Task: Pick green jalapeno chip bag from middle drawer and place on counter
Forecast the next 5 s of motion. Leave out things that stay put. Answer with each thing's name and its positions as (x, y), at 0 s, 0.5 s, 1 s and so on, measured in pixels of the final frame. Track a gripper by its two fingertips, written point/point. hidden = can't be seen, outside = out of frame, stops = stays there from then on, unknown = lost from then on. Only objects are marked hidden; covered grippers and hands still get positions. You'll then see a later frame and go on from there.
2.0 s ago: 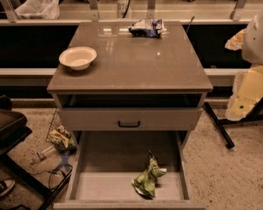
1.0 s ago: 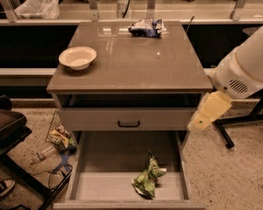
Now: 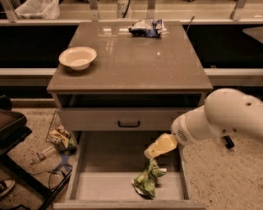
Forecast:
robot gripper: (147, 155)/(173, 134) (145, 148)/(170, 136) (147, 153)/(169, 143) (149, 161)/(170, 153) (153, 171)/(171, 164) (153, 181)/(170, 173) (151, 180)/(168, 174) (147, 176)/(161, 172) (147, 174)/(158, 172) (147, 172)/(155, 172) (148, 170)/(151, 171)

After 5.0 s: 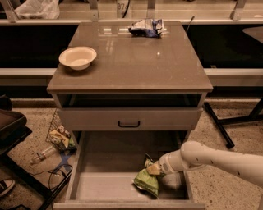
green jalapeno chip bag: (149, 176) (149, 174) (151, 166) (167, 152) (180, 139) (191, 127) (203, 115) (202, 102) (205, 82) (203, 66) (194, 55)
robot gripper: (148, 170)/(151, 171) (148, 167)/(150, 168) (149, 158)/(152, 160) (165, 144)/(168, 147) (179, 131)/(181, 134) (190, 119)/(193, 121) (201, 106)/(205, 109) (200, 94)/(204, 96) (203, 74)/(206, 76) (202, 57)/(205, 59) (195, 47)/(198, 50)

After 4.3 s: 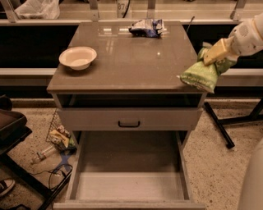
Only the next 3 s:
green jalapeno chip bag: (207, 69) (197, 58) (187, 47) (173, 42) (166, 43) (165, 45) (163, 47)
robot gripper: (205, 61)/(208, 63) (197, 50)/(200, 53) (190, 40)/(193, 43) (177, 35)/(180, 39) (170, 37)/(173, 41) (167, 33)/(174, 44) (162, 22)/(180, 52)

